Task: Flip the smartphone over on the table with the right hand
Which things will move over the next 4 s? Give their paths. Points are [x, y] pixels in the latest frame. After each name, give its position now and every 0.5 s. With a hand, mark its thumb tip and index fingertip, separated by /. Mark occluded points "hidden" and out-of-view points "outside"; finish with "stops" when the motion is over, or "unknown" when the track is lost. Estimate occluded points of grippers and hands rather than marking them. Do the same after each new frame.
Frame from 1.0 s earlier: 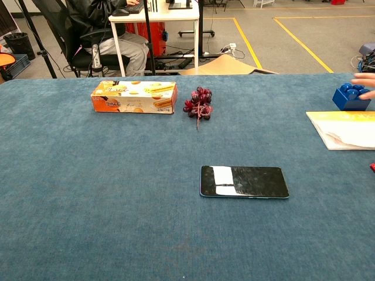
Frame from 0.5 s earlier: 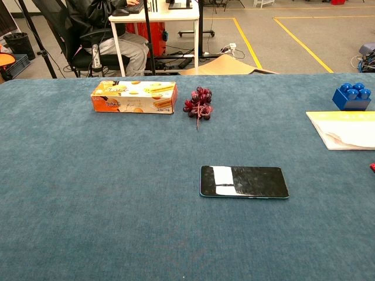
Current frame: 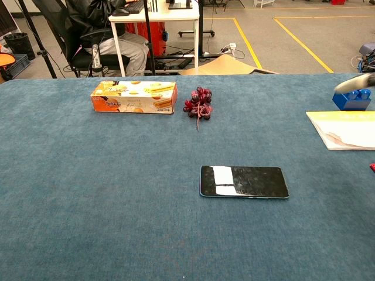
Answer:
right robot hand: [374, 138]/[335, 90] [269, 186]/[228, 143] [247, 204]/[209, 166] [250, 202]/[215, 168] [251, 196]/[220, 169] [250, 190]/[222, 171] [257, 164]/[231, 156] [274, 131]/[250, 111] [292, 105]/[264, 63]

